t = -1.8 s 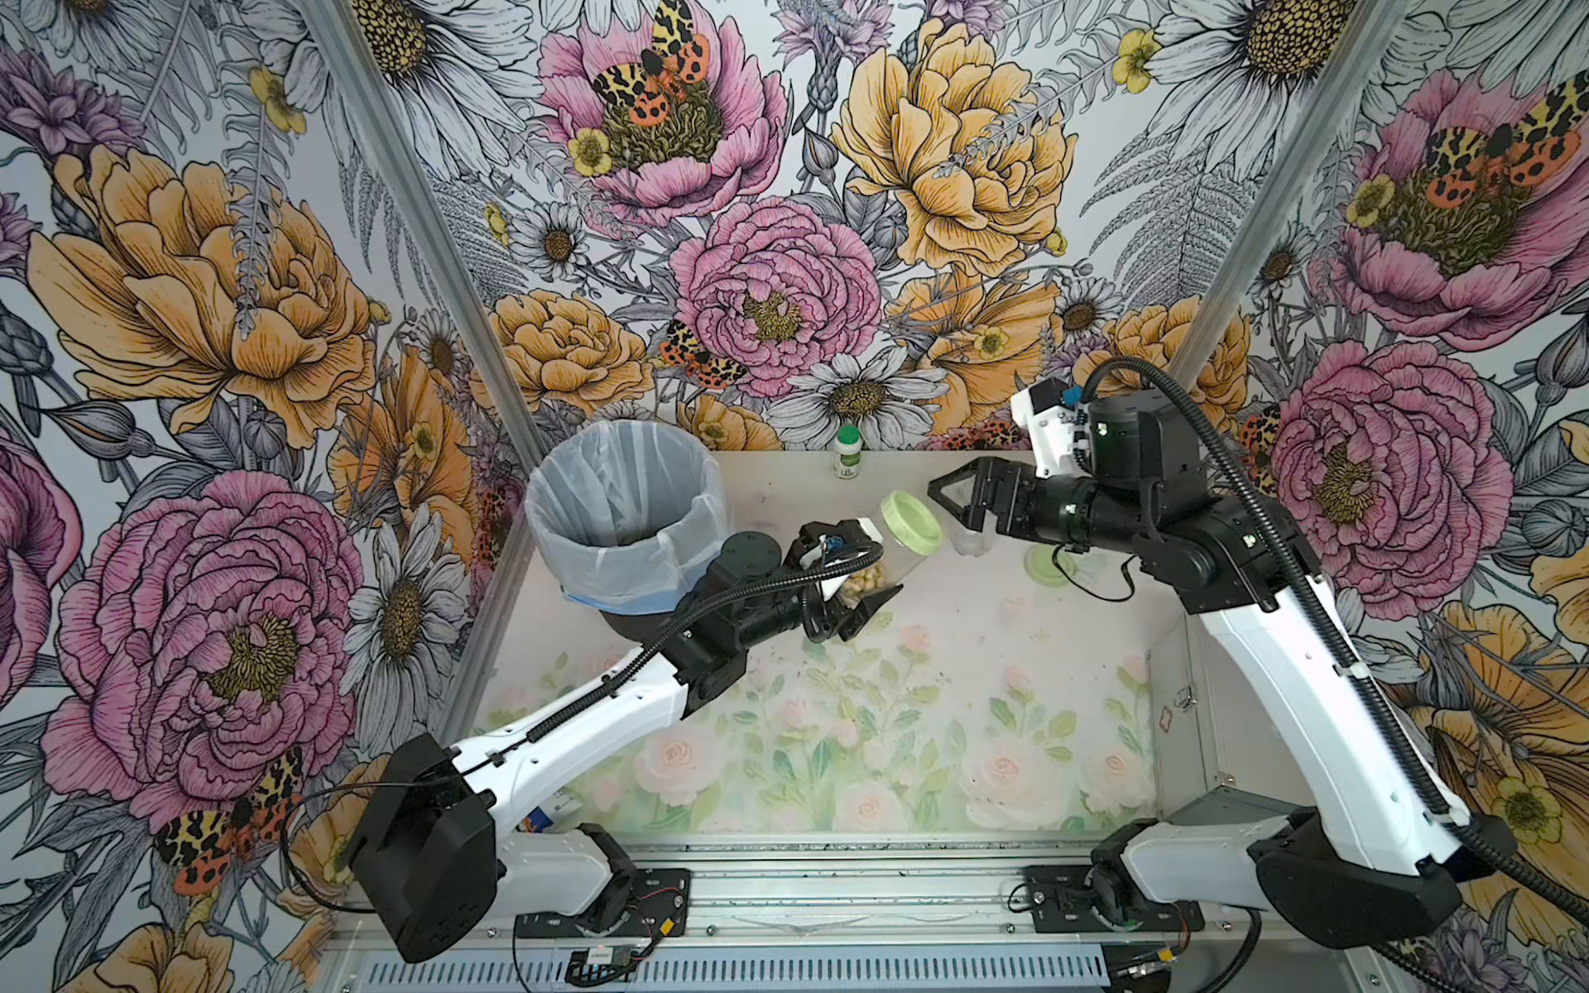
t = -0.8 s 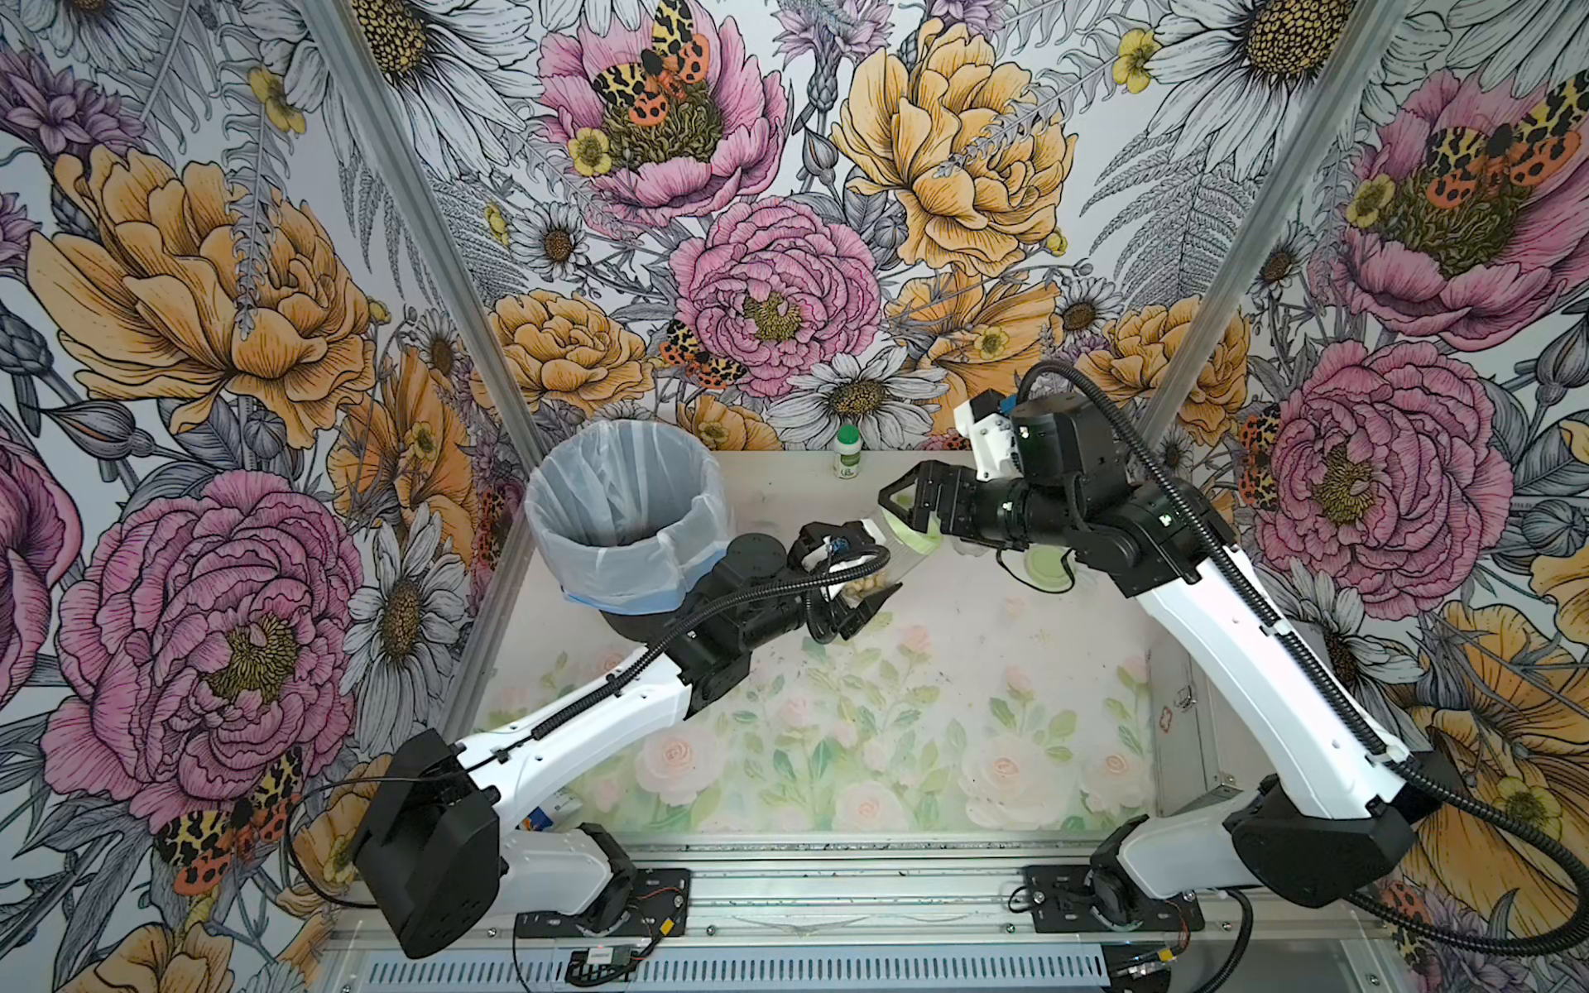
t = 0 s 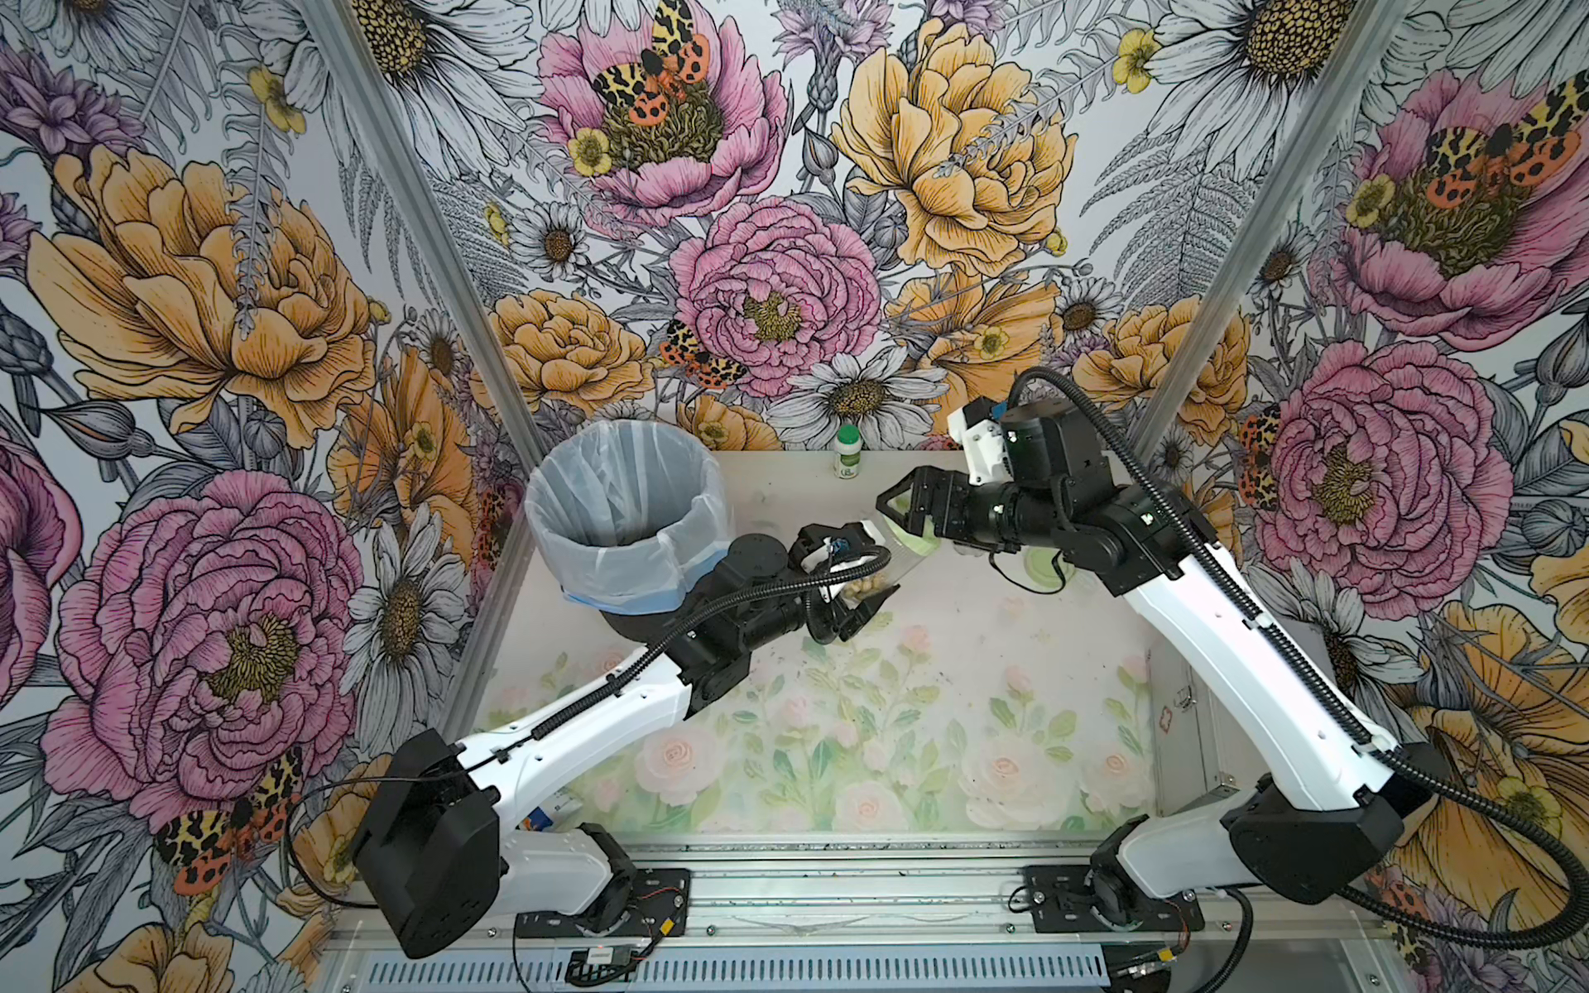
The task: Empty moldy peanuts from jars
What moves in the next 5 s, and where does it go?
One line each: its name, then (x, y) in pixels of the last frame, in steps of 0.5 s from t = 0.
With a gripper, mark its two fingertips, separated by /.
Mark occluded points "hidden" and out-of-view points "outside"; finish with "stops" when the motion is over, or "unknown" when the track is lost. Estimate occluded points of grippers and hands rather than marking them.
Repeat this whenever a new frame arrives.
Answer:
clear peanut jar: (879, 559) (879, 559) (879, 559) (876, 557) (873, 555) (867, 551) (849, 533) stops
light green jar lid: (911, 524) (911, 524) (909, 524) (906, 522) (903, 520) (898, 514) (881, 494) (873, 486) stops
robot's left gripper: (859, 534)/(896, 587) (859, 535)/(896, 587) (859, 535)/(896, 587) (858, 531)/(895, 584) (858, 531)/(895, 584) (853, 532)/(886, 585) (839, 516)/(874, 566) stops
robot's right gripper: (878, 503)/(931, 517) (884, 503)/(939, 515) (897, 487)/(953, 500) (880, 500)/(935, 514) (878, 514)/(925, 526) (874, 514)/(916, 522) (883, 517)/(925, 522) (888, 521)/(930, 525) (901, 516)/(945, 523) (925, 511)/(970, 525) (938, 479)/(974, 493)

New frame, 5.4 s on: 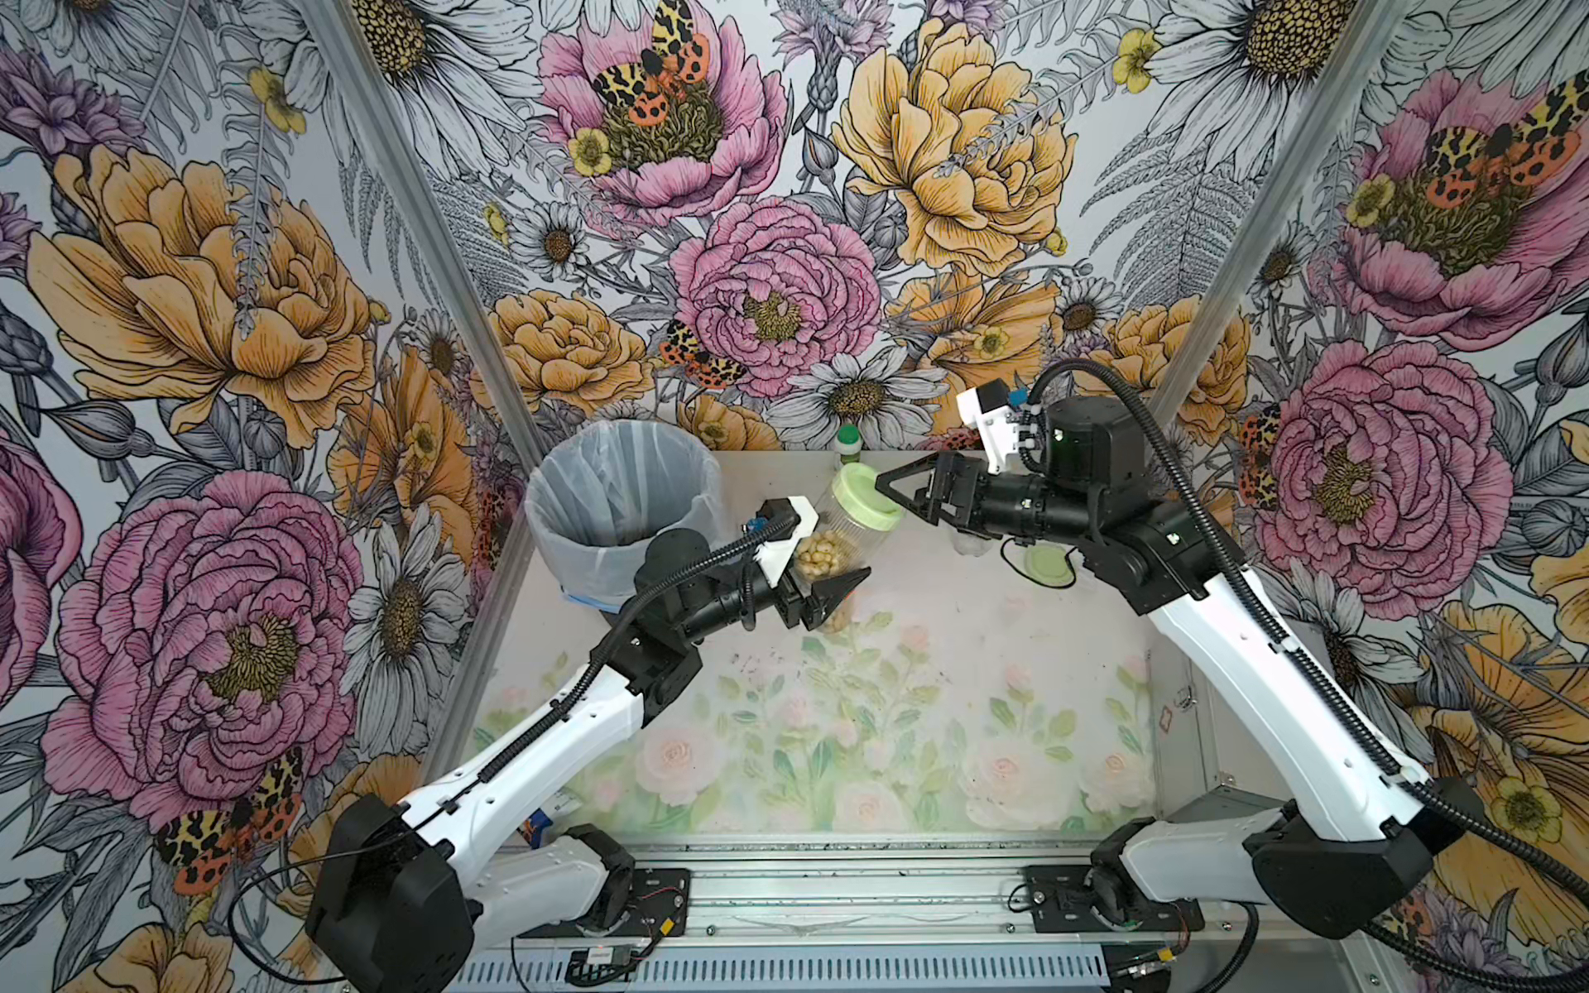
clear peanut jar: (839, 534) (842, 537) (844, 539) (844, 541) (844, 541) (844, 543) (844, 546) (846, 552) (851, 558) stops
light green jar lid: (866, 496) (872, 499) (874, 502) (876, 504) (876, 505) (875, 507) (873, 510) (875, 515) (880, 522) stops
robot's left gripper: (833, 517)/(868, 570) (836, 521)/(870, 572) (838, 524)/(872, 576) (839, 527)/(872, 579) (838, 527)/(872, 579) (838, 528)/(872, 580) (844, 530)/(874, 585) (851, 543)/(876, 599) (855, 548)/(877, 606) stops
robot's right gripper: (878, 482)/(915, 496) (869, 479)/(907, 492) (859, 485)/(901, 494) (850, 498)/(896, 502) (850, 499)/(894, 502) (851, 502)/(892, 503) (851, 513)/(887, 499) (855, 532)/(882, 503) (864, 542)/(883, 507) (875, 548)/(887, 507) (880, 553)/(886, 506)

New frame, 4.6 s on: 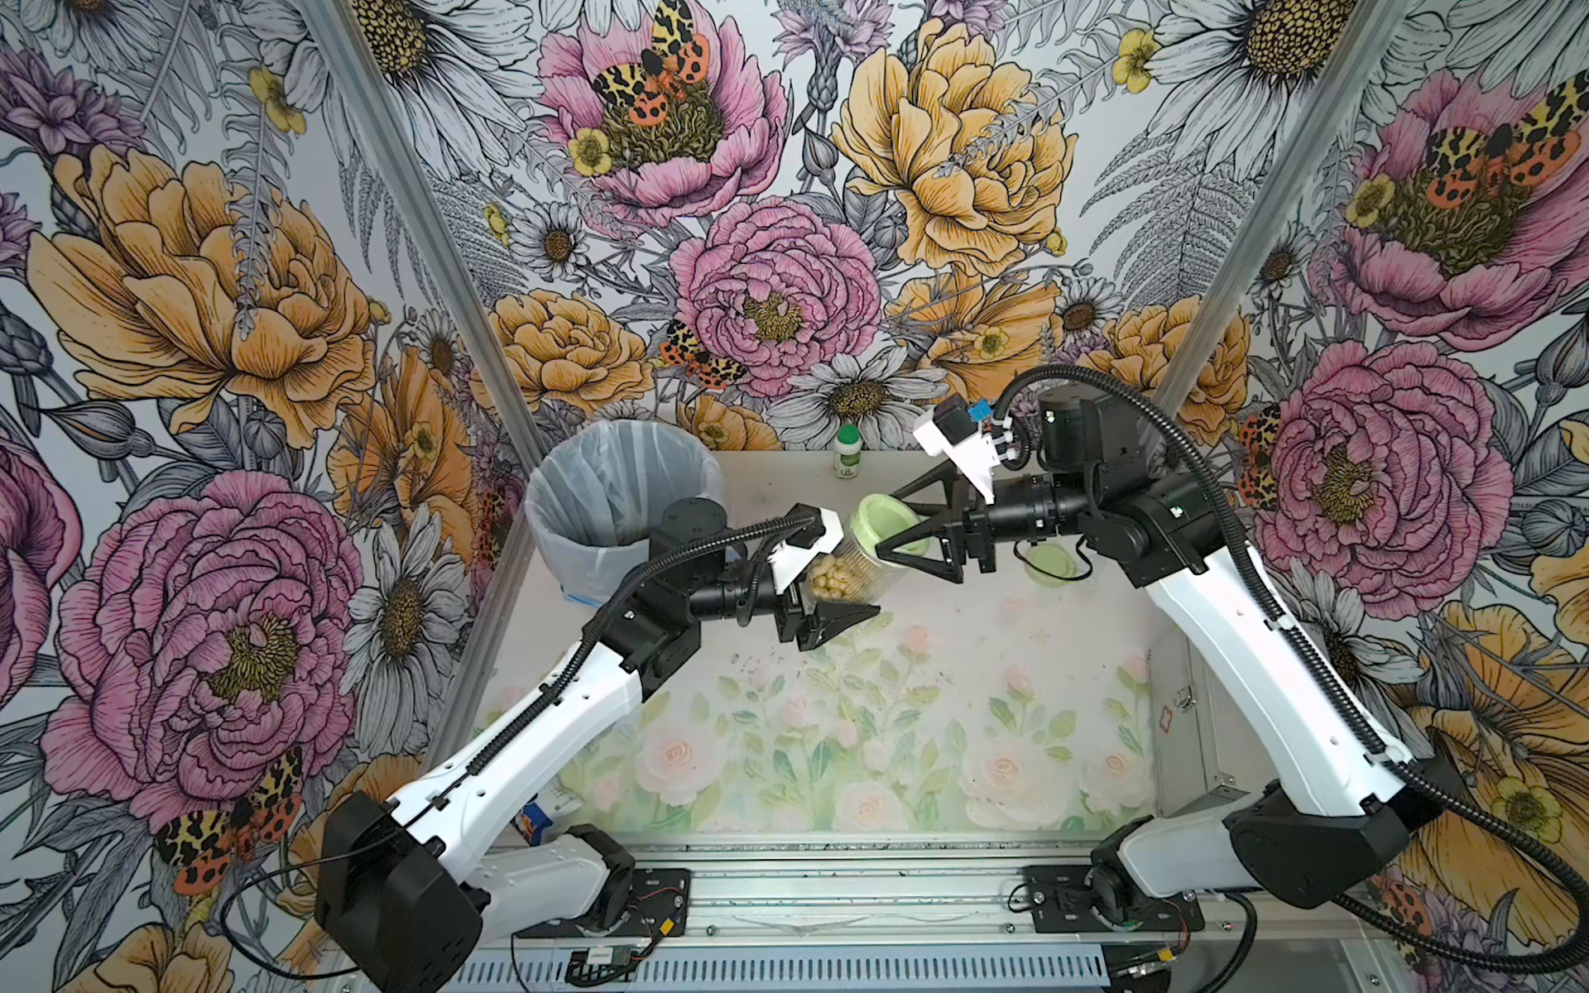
light green jar lid: (886, 529) (889, 530) (891, 531) (894, 542) (898, 555) stops
robot's left gripper: (859, 549)/(878, 610) (863, 552)/(879, 614) (867, 554)/(880, 617) (870, 564)/(879, 629) (870, 569)/(877, 634) (866, 572)/(872, 636) stops
robot's right gripper: (877, 549)/(887, 506) (880, 553)/(887, 506) (885, 554)/(892, 504) (891, 578)/(895, 518) (896, 585)/(897, 522) (909, 592)/(905, 524) stops

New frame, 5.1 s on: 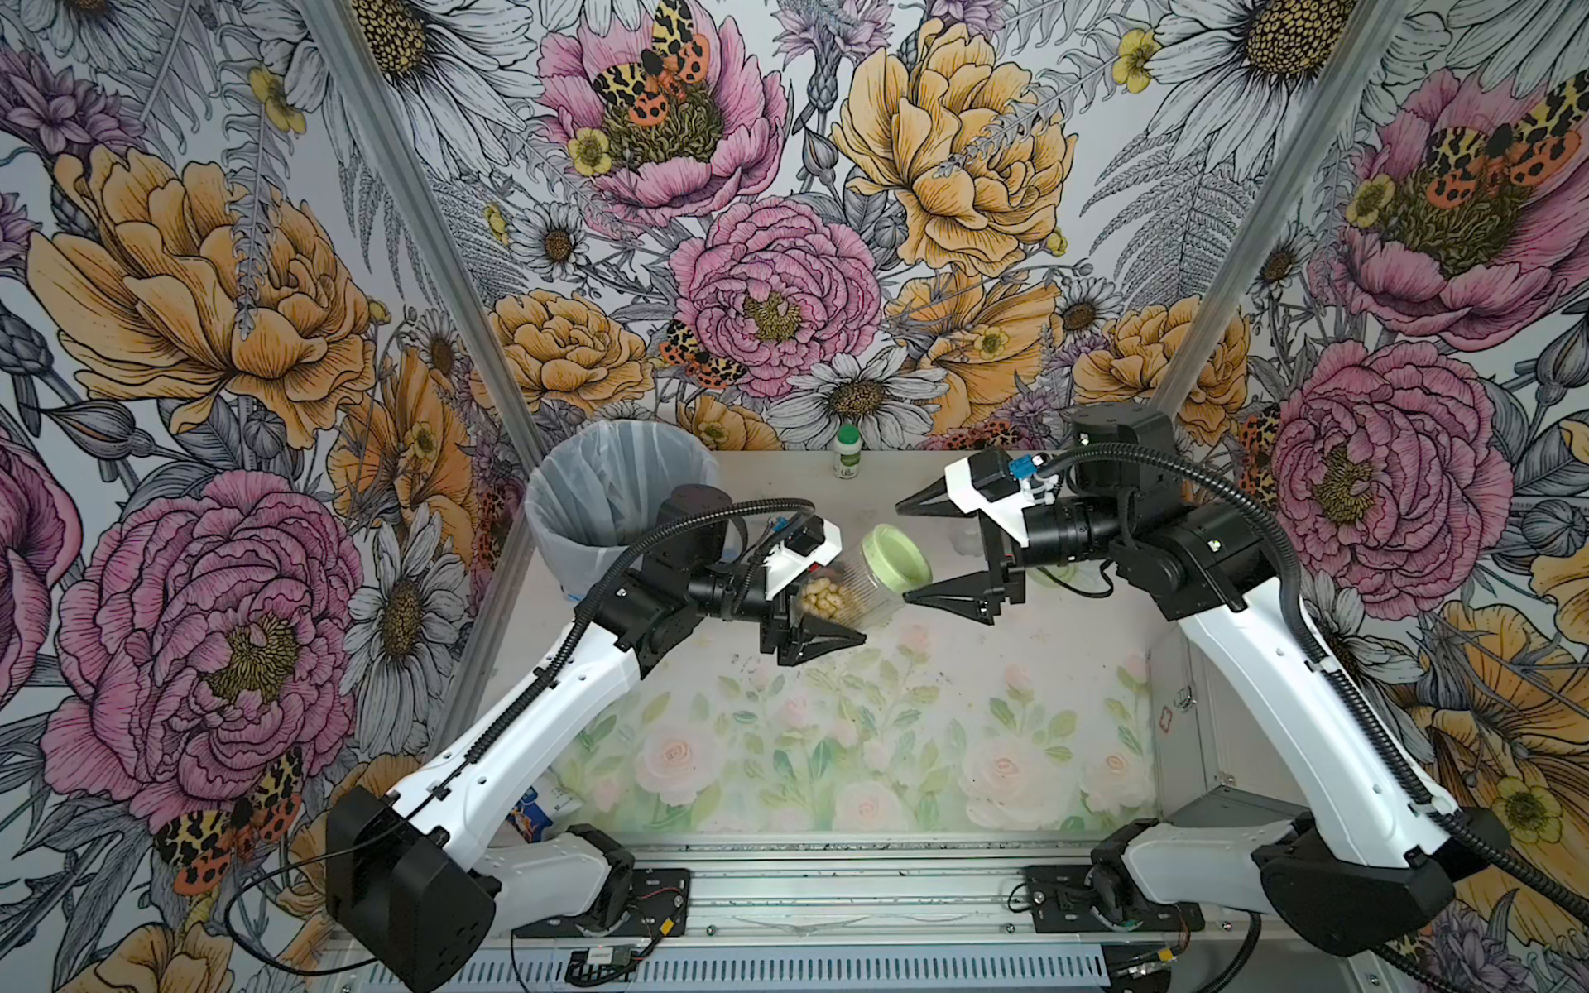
robot's right gripper: (904, 594)/(898, 512) (939, 462)/(971, 461) (900, 491)/(938, 516) (880, 512)/(921, 532) (865, 525)/(911, 540) (860, 532)/(908, 541) (863, 537)/(904, 541) (857, 532)/(900, 535) (858, 545)/(898, 535) (862, 552)/(893, 525) (880, 557)/(904, 517)

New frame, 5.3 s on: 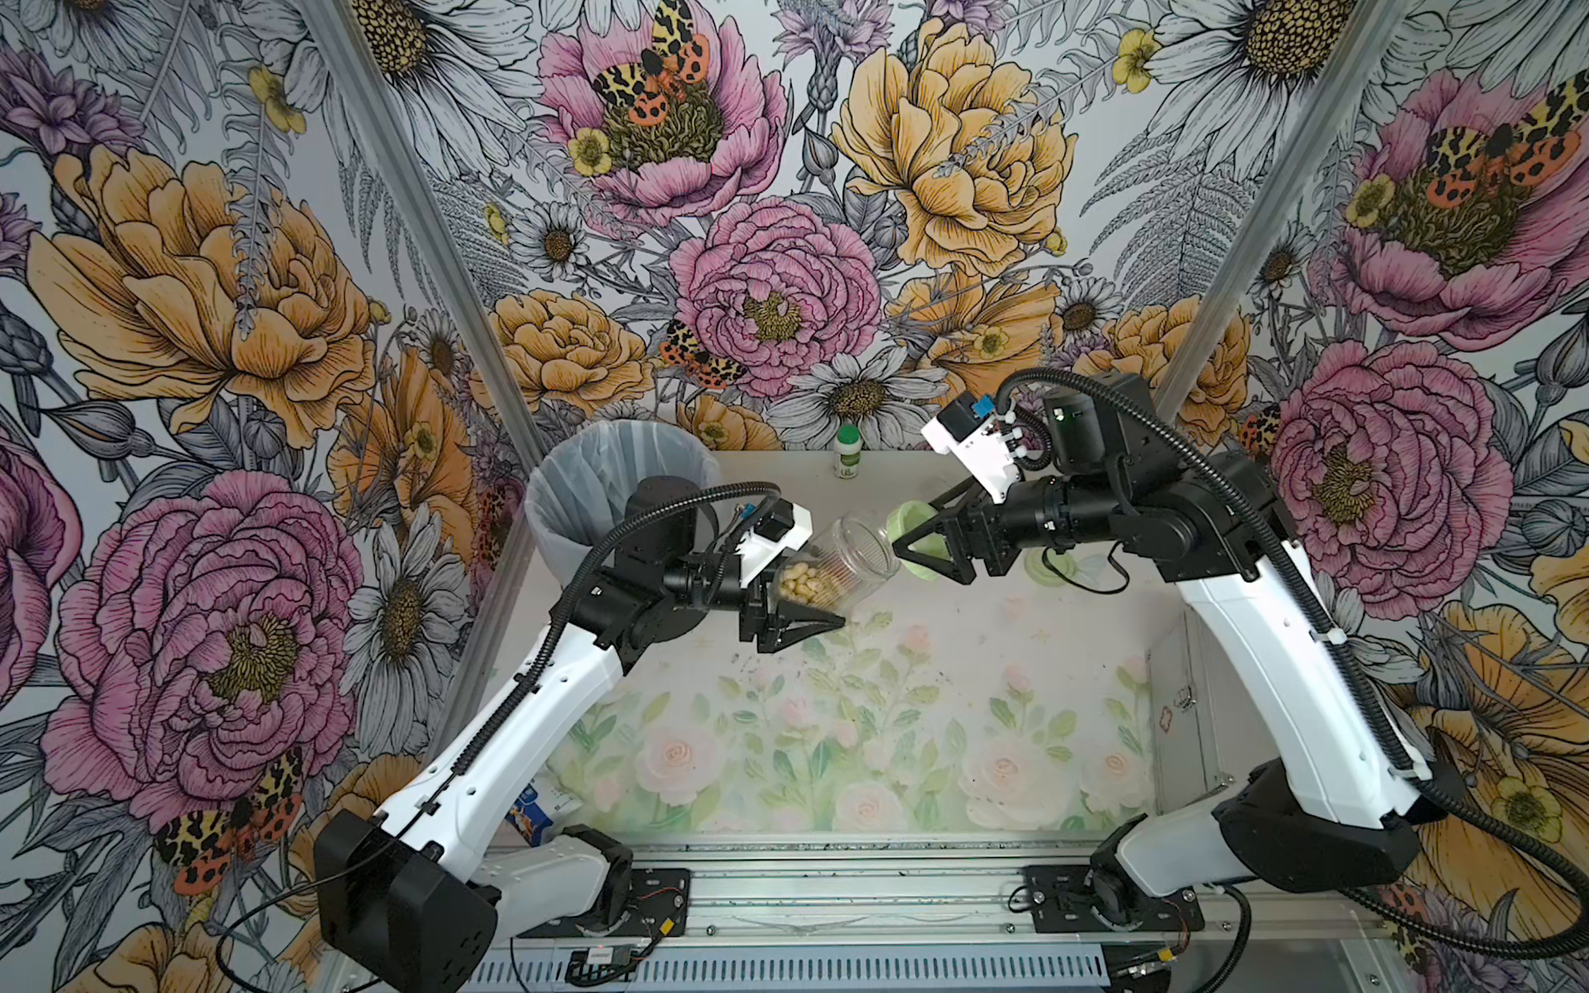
clear peanut jar: (834, 566) (829, 554) (794, 520) (736, 497) (686, 482) (662, 477) (638, 472) (625, 469) (630, 475) (637, 489) (644, 494)
light green jar lid: (921, 539) (1013, 583) (1016, 612) (1016, 622) (1014, 622) stops
robot's left gripper: (834, 561)/(842, 620) (823, 554)/(841, 606) (791, 529)/(822, 574) (705, 520)/(751, 552) (633, 513)/(687, 538) (598, 489)/(655, 515) (586, 489)/(642, 516) (569, 484)/(625, 515) (545, 468)/(596, 510) (564, 462)/(596, 513) (573, 452)/(595, 506)
robot's right gripper: (899, 545)/(932, 511) (981, 573)/(1029, 575) (994, 606)/(1041, 615) (996, 610)/(1042, 618) (990, 612)/(1042, 622) (984, 610)/(1042, 622) (986, 615)/(1044, 627) (985, 606)/(1043, 618) (987, 594)/(1045, 607) stops

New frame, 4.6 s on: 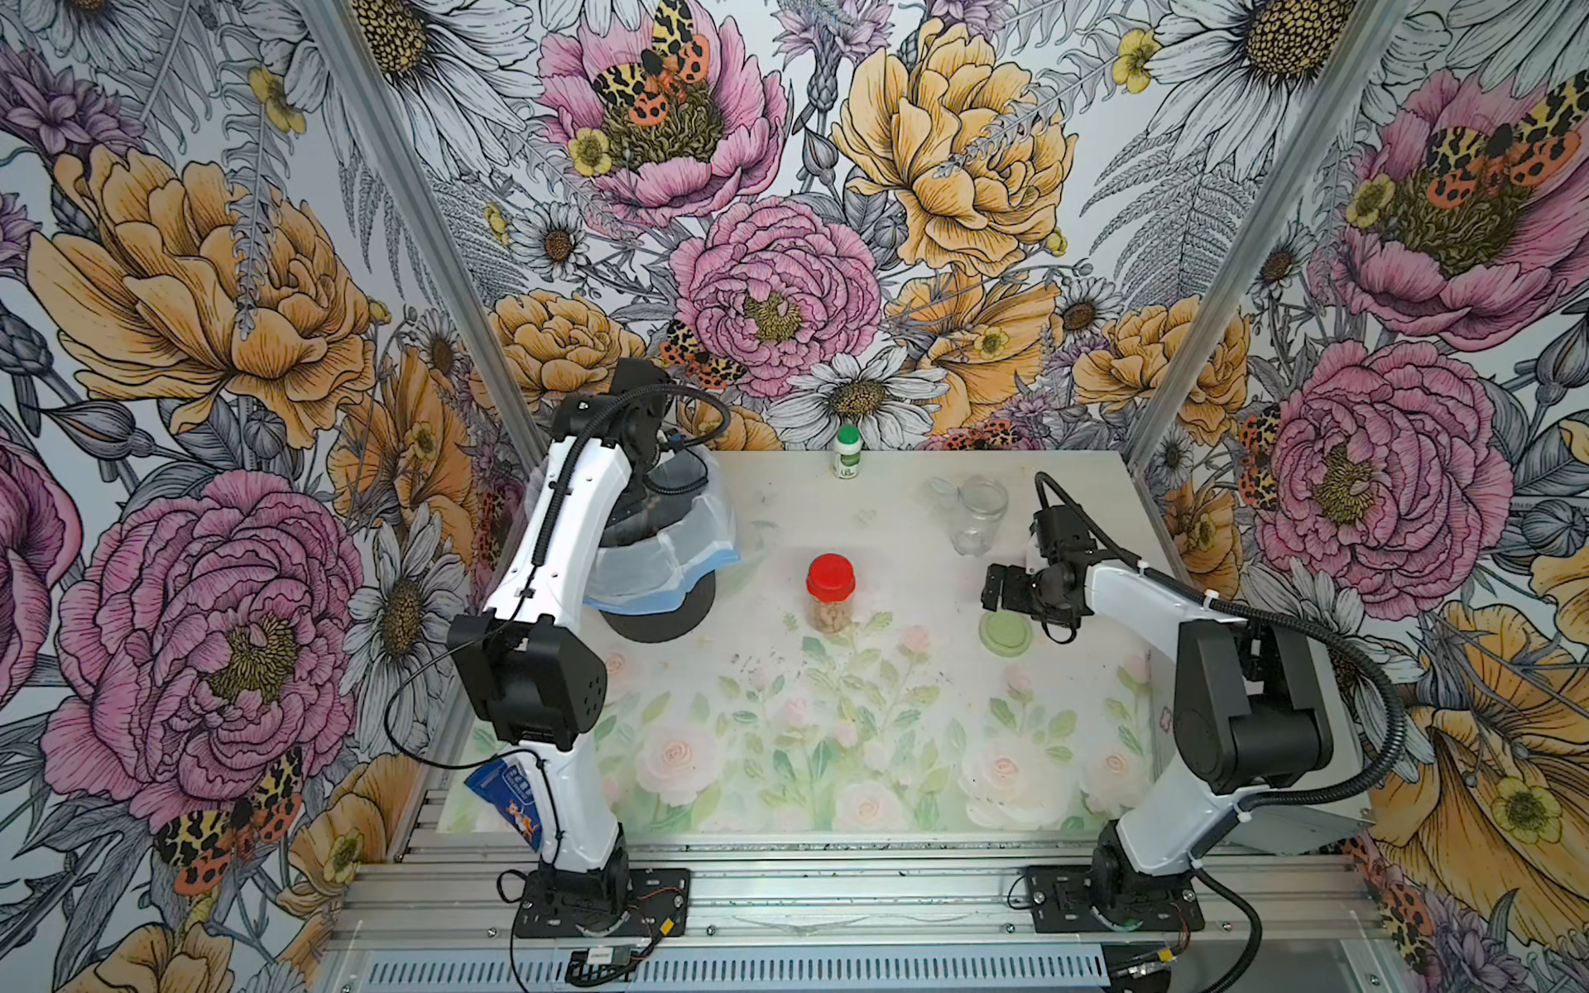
clear peanut jar: (638, 492) (645, 494) (637, 490) (625, 473) (623, 462) (630, 482) (627, 483) (626, 480) (626, 477) (632, 421) (764, 422)
robot's left gripper: (568, 461)/(596, 513) (581, 453)/(602, 508) (561, 457)/(585, 511) (553, 428)/(586, 483) (557, 447)/(592, 500) (591, 462)/(613, 516) (564, 471)/(593, 523) (564, 456)/(596, 508) (558, 474)/(589, 524) (565, 441)/(611, 482) (736, 426)/(781, 469)
robot's right gripper: (984, 596)/(1041, 610) (983, 587)/(1038, 602) (979, 581)/(1034, 596) (978, 577)/(1032, 592) (978, 566)/(1032, 579) (974, 564)/(1025, 577) (964, 549)/(1015, 560) (957, 539)/(1006, 549) (952, 535)/(1000, 543) (943, 523)/(987, 529) (940, 470)/(967, 480)

